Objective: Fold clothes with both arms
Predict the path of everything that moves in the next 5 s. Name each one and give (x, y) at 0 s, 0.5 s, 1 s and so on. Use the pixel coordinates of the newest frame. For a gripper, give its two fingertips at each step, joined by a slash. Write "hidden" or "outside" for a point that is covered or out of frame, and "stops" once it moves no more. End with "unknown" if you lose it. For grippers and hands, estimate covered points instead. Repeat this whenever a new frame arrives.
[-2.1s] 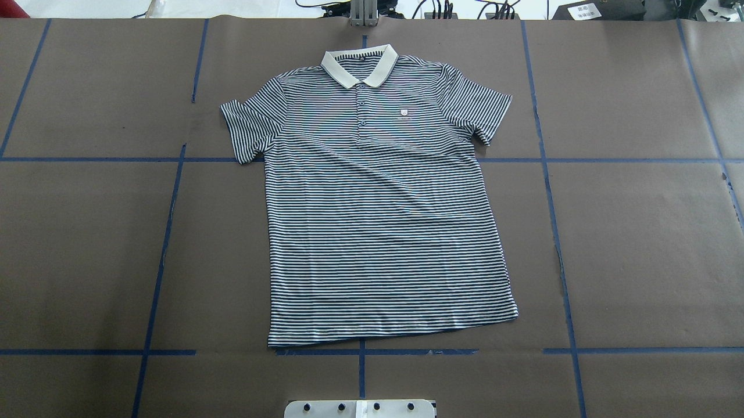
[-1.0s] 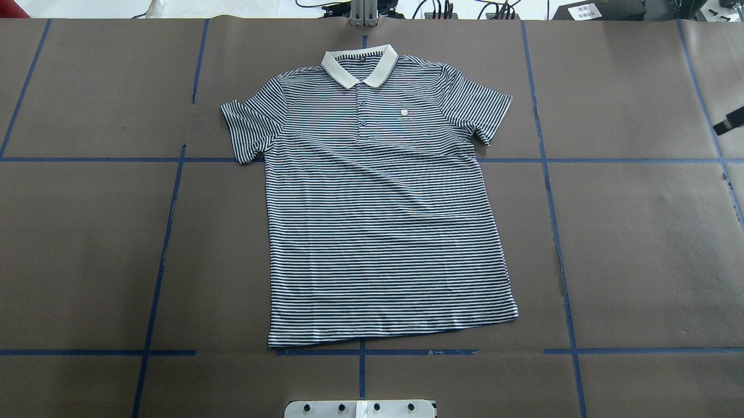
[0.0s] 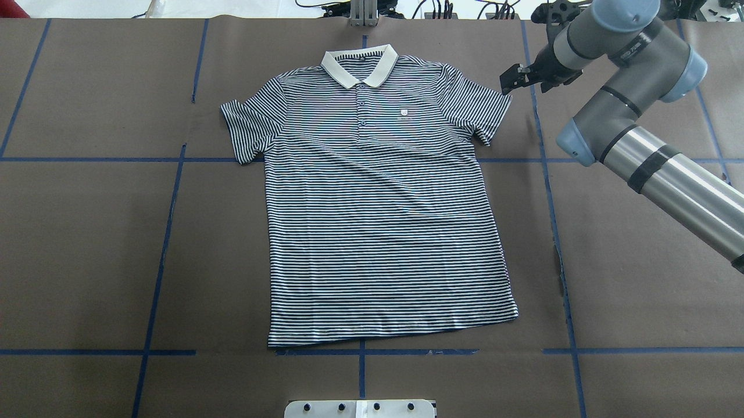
robot's left gripper: outside outside outside outside outside/(0, 91) outside/(1, 91) outside/(2, 90) outside/(32, 85) (109, 91)/(153, 91) (180, 104)/(221, 97) (196, 99)/(233, 91)
robot's right gripper: (503, 92)/(539, 89) (489, 102)/(523, 98) (490, 103)/(521, 99) (495, 103)/(510, 101) (488, 92)/(488, 92) (443, 85)/(444, 85) (408, 90)/(410, 89) (390, 87)/(423, 82) (412, 80)/(452, 74) (454, 78)/(494, 66) (479, 84)/(517, 74)

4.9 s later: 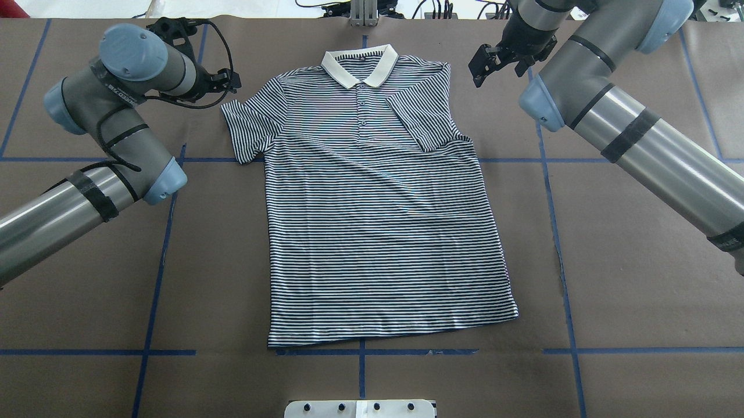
robot's left gripper: (194, 98)/(232, 90) (204, 107)/(238, 100) (211, 117)/(242, 111) (228, 114)/(237, 112) (244, 103)/(245, 103) (303, 105)/(304, 105) (311, 107)/(334, 97) (303, 120)/(342, 108) (249, 157)/(294, 148) (226, 175)/(274, 167) (223, 178)/(272, 169)
robot's right gripper: (477, 83)/(515, 74) (480, 83)/(517, 73) (482, 84)/(520, 74) (484, 85)/(521, 75) (491, 91)/(528, 81) (496, 95)/(532, 86) (495, 94)/(531, 85) (491, 92)/(529, 87) (508, 160)/(548, 154) (483, 242)/(525, 243) (482, 287)/(525, 288)

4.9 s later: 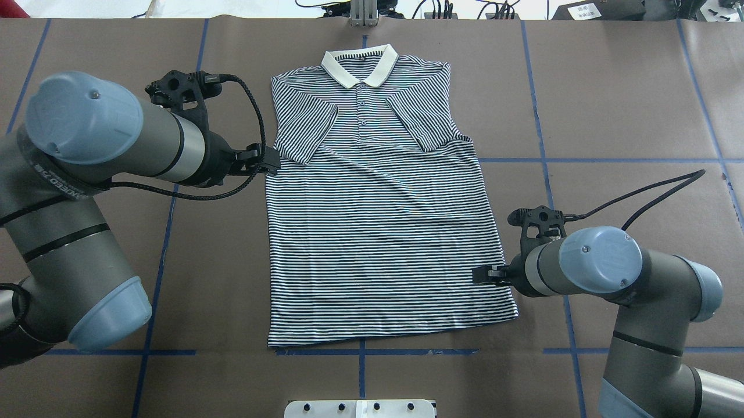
robot's left gripper: (224, 178)/(273, 169) (223, 178)/(272, 170) (223, 178)/(272, 170) (225, 178)/(274, 169) (240, 213)/(287, 198) (262, 324)/(305, 301) (257, 345)/(298, 322) (255, 347)/(296, 323) (258, 346)/(297, 324) (260, 345)/(294, 325) (263, 343)/(291, 327)
robot's right gripper: (480, 278)/(524, 279) (485, 302)/(525, 304) (497, 310)/(523, 311) (510, 311)/(511, 312) (508, 306)/(509, 306) (509, 295)/(510, 295) stops

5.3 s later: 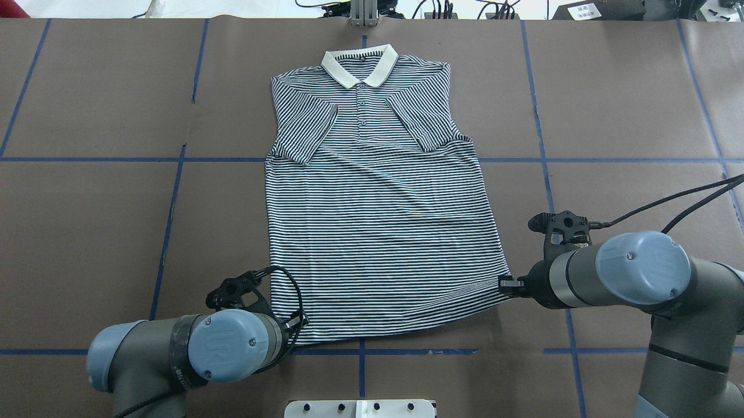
striped polo shirt: (379, 207) (379, 207) (379, 207) (379, 207) (378, 209) (374, 214) (371, 220) (373, 255) (371, 261) (366, 218) (365, 194)
robot's left gripper: (267, 342)/(292, 327) (267, 342)/(292, 327) (266, 342)/(290, 327) (265, 342)/(289, 327) (273, 338)/(282, 332) (281, 335)/(282, 334) (258, 340)/(259, 340) (240, 376)/(241, 376) (241, 378)/(242, 378) (239, 287)/(240, 287) (245, 202)/(246, 202)
robot's right gripper: (510, 290)/(511, 290) (510, 290)/(511, 290) (510, 291)/(511, 291) (509, 291)/(511, 291) (509, 290)/(511, 290) (512, 288)/(513, 288) (527, 305)/(528, 305) (534, 360)/(536, 360) (522, 353)/(523, 353) (504, 233)/(505, 233) (474, 148)/(476, 148)

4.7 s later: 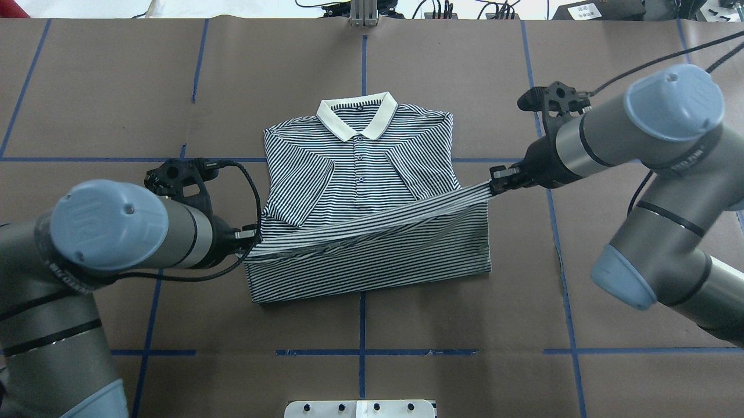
striped polo shirt: (365, 201) (364, 188) (364, 180) stops
robot's left gripper: (240, 248)/(241, 248) (250, 170)/(251, 170) (245, 136)/(246, 136) (245, 129)/(246, 128) (254, 127)/(255, 127) (249, 129)/(268, 123) (235, 136)/(275, 124) (229, 139)/(270, 127) stops
robot's right gripper: (492, 190)/(493, 190) (468, 127)/(469, 127) (460, 106)/(461, 106) (463, 100)/(464, 100) (457, 97)/(458, 97) (453, 103)/(463, 102) (446, 113)/(483, 116) (448, 171)/(490, 180) (452, 210)/(493, 216) (457, 213)/(486, 217) (476, 218)/(476, 218)

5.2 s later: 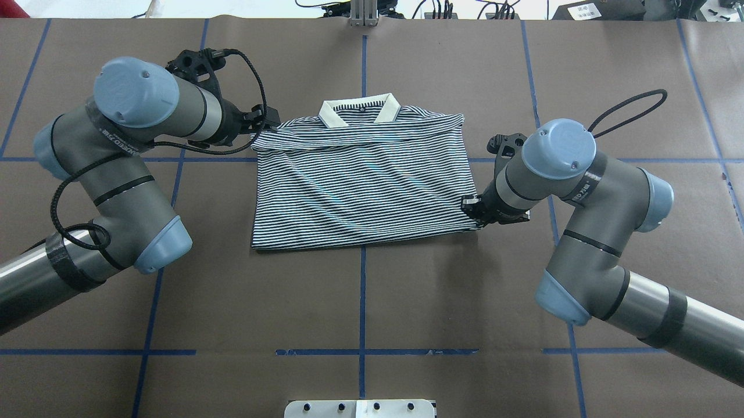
striped polo shirt: (365, 178) (403, 224) (446, 299) (448, 302) (448, 302) (448, 302) (448, 302) (448, 302) (448, 301) (432, 291) (397, 259)
robot's left gripper: (232, 140)/(273, 128) (233, 140)/(274, 128) (235, 142)/(276, 129) (256, 202)/(298, 184) (294, 305)/(331, 279) (299, 320)/(332, 294) (300, 316)/(332, 291) (304, 312)/(334, 288) (318, 293)/(320, 291) (305, 254)/(305, 253) (288, 180)/(288, 180)
robot's right gripper: (479, 224)/(480, 224) (507, 303)/(508, 303) outside (489, 370)/(528, 378) (455, 277)/(503, 290) (450, 261)/(498, 275) (450, 260)/(498, 274) (451, 259)/(499, 273) (452, 259)/(500, 273) (455, 258)/(503, 273) (460, 253)/(508, 268)

